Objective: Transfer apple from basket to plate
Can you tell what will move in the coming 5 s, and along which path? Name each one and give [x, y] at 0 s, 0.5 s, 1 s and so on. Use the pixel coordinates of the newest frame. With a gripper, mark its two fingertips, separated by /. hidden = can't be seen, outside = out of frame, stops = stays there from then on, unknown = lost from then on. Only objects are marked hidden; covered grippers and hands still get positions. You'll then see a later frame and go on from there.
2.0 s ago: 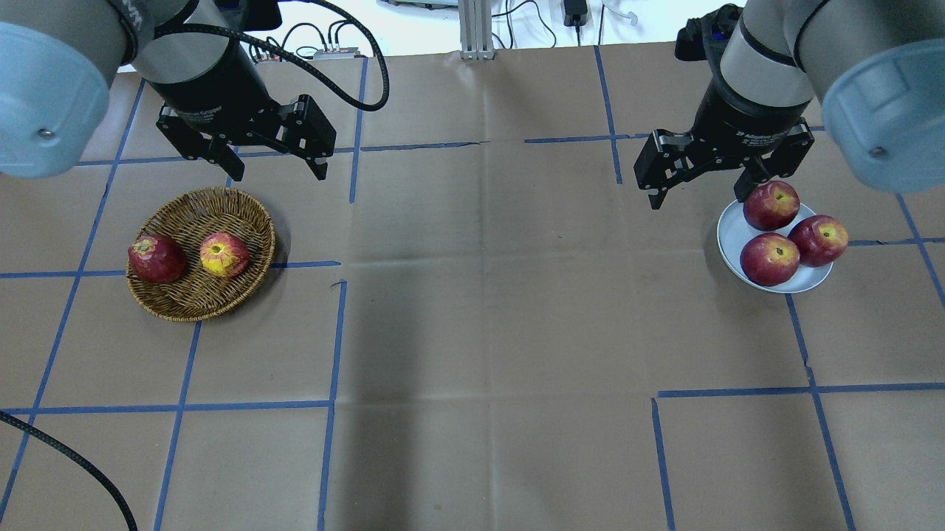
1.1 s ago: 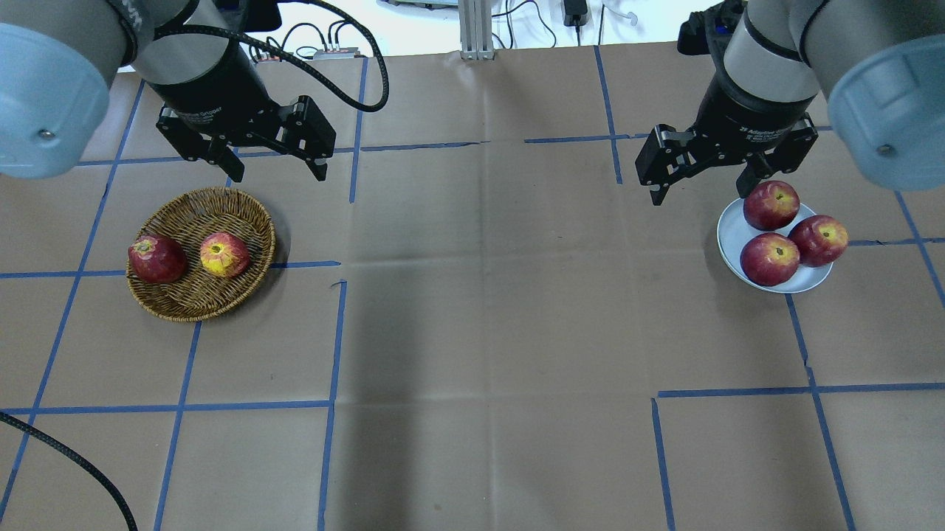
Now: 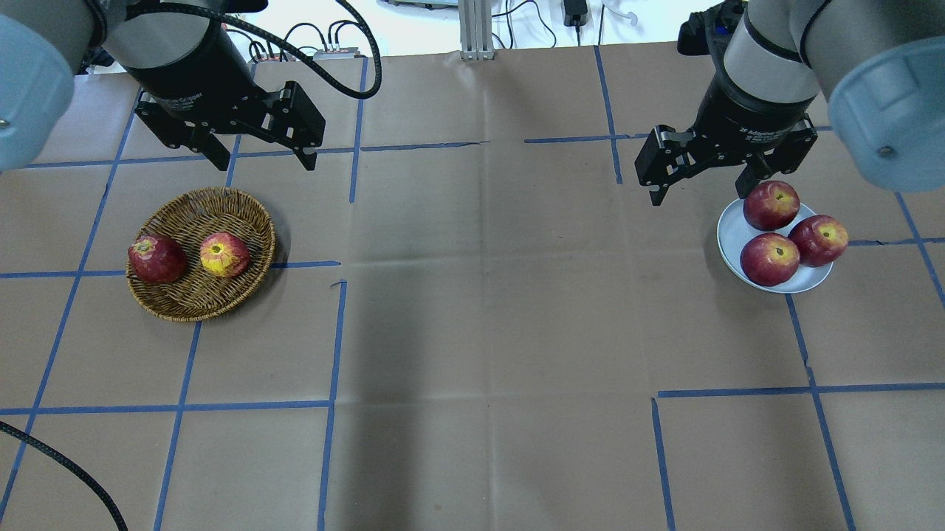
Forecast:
red-yellow apple: [223, 254] [223, 254] [223, 254] [223, 254] [223, 254] [223, 254] [223, 254] [223, 254] [220, 250] [217, 245] [227, 233]
robot's left gripper: [230, 164]/[309, 163] [219, 162]/[300, 162] [219, 161]/[298, 162] [234, 173]/[307, 179] [231, 210]/[289, 226] [208, 237]/[257, 256] [203, 234]/[247, 253] [205, 232]/[247, 252] [213, 244]/[252, 264] [216, 254]/[250, 271] [217, 235]/[241, 248]

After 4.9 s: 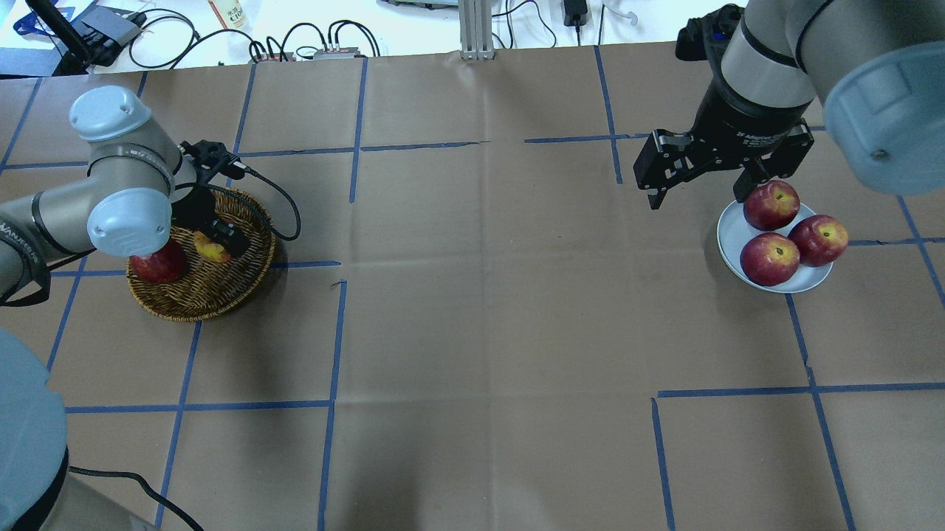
red-yellow apple: [214, 242] [277, 200] [366, 205] [458, 217] [469, 225] [474, 232] stops
robot's left gripper: [217, 245]/[241, 257] [272, 197]/[299, 208] [384, 202]/[414, 207] [449, 219]/[478, 222] [466, 231]/[495, 235] [466, 238]/[494, 243] [464, 242]/[493, 247] [462, 245]/[492, 250] [450, 233]/[499, 241] [400, 169]/[458, 177] [251, 130]/[326, 140]

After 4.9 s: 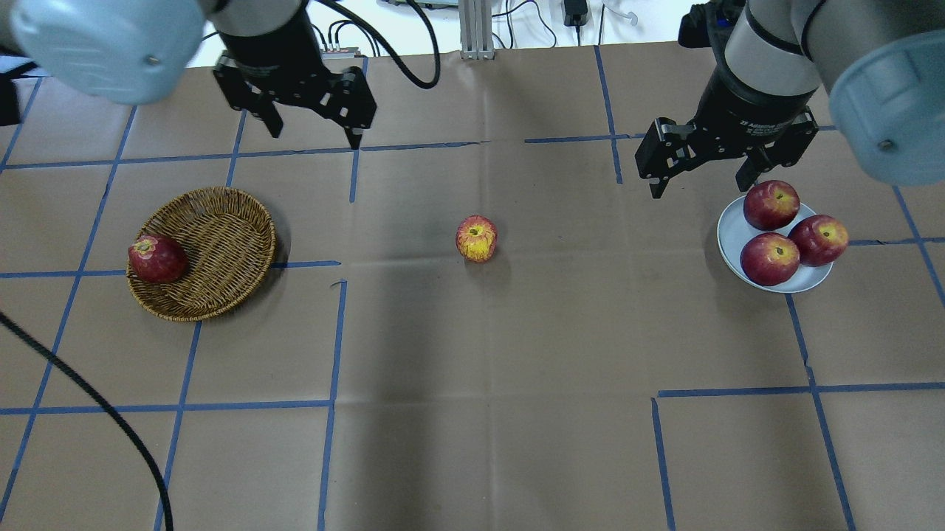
red-yellow apple: [477, 239] [477, 239] [477, 239] [477, 239] [477, 239] [477, 239] [477, 239] [476, 236] [482, 215] [513, 178] [649, 132]
robot's left gripper: [288, 134]/[359, 144] [125, 135]/[208, 141] [114, 149]/[198, 156] [158, 180]/[237, 191] [167, 183]/[246, 195] [175, 186]/[253, 199] [177, 188]/[254, 201] [178, 199]/[255, 212] stops
robot's right gripper: [658, 191]/[737, 185] [648, 172]/[726, 167] [578, 151]/[652, 148] [489, 161]/[553, 160] [458, 190]/[516, 188] [452, 214]/[504, 209] [458, 239]/[508, 233] [459, 233]/[502, 228] [465, 218]/[496, 215] [493, 174]/[527, 172] [625, 130]/[665, 129]

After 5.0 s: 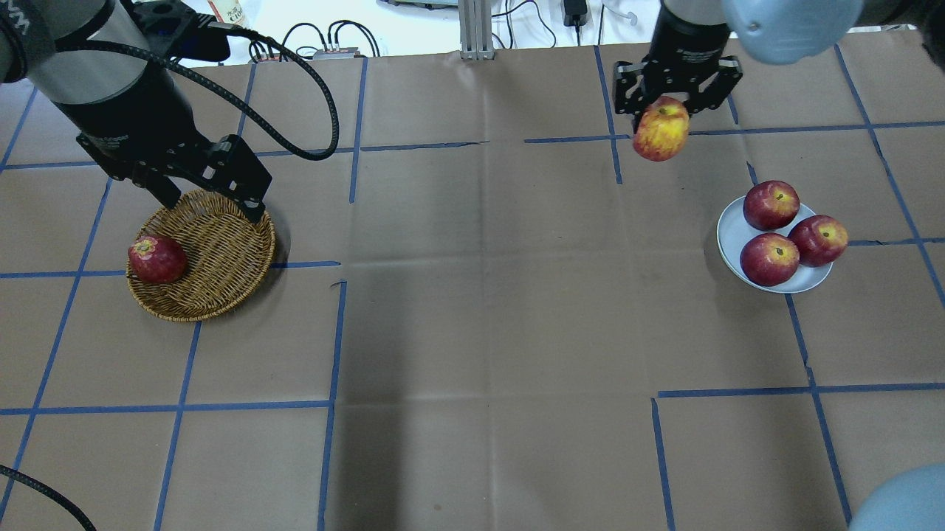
red-yellow apple: [661, 128] [755, 130] [812, 166] [813, 196] [805, 211] stops
robot's right gripper: [637, 128]/[678, 127] [768, 132]/[808, 127] [801, 170]/[835, 164] [788, 198]/[820, 191] [785, 209]/[818, 202] [782, 205]/[834, 194] [795, 164]/[855, 153] [733, 162]/[807, 160] [673, 188]/[753, 186] stops

